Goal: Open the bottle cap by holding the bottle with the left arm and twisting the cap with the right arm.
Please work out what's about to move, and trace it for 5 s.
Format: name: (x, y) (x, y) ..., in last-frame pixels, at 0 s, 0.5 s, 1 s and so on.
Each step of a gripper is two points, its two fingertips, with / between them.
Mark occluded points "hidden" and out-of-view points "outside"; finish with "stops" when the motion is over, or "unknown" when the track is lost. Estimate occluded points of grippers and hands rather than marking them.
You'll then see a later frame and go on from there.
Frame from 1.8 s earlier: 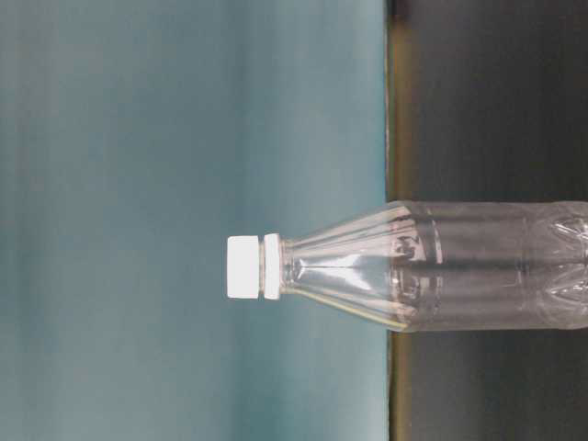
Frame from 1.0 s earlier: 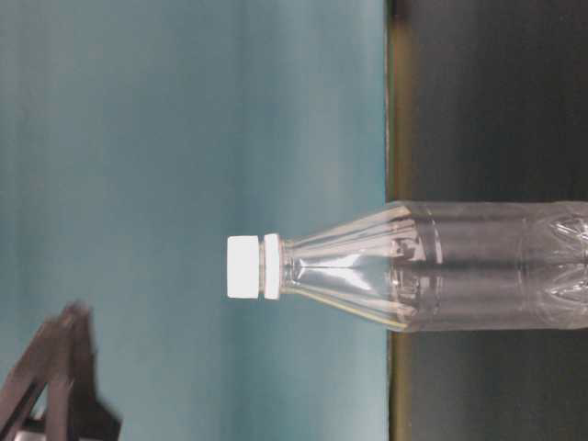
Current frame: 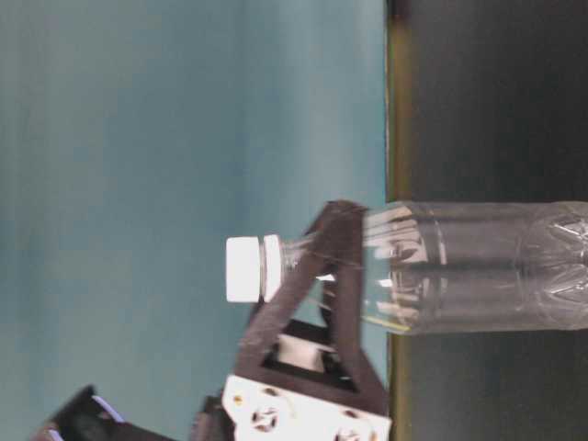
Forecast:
left gripper: outside outside outside outside outside outside (158, 125)/(96, 179) (193, 182)/(144, 265) (242, 221)/(210, 319) (256, 230)/(237, 297) (255, 242)/(248, 280)
right gripper: (348, 203)/(337, 205) (408, 204)/(386, 209) (463, 203)/(431, 212) (523, 209)/(479, 218) (580, 222)/(521, 229) (584, 220)/(523, 229) stops

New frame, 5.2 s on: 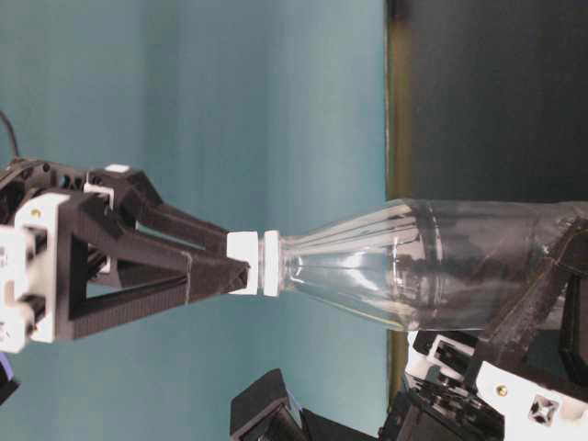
left gripper: (252, 247)/(249, 275) (245, 276)/(252, 251) (243, 281)/(254, 246) (241, 283)/(259, 234) (229, 266)/(238, 228) (160, 228)/(133, 280) (197, 221)/(177, 309) (232, 228)/(220, 303) (258, 237)/(251, 291) (257, 253)/(258, 273) (250, 275)/(258, 253)

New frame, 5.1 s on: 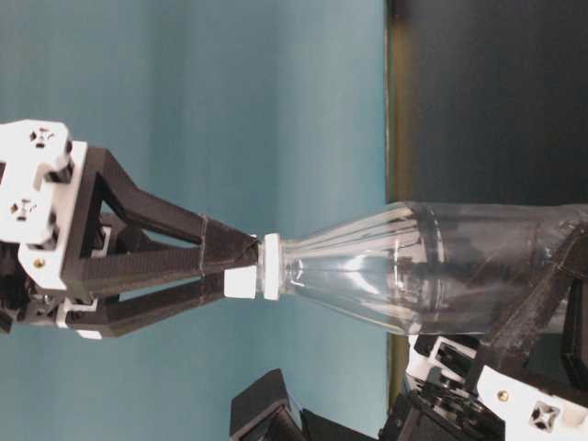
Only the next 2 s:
left gripper: (248, 280)/(258, 249) (246, 283)/(258, 249) (240, 281)/(251, 248) (199, 263)/(202, 231) (130, 217)/(118, 196)

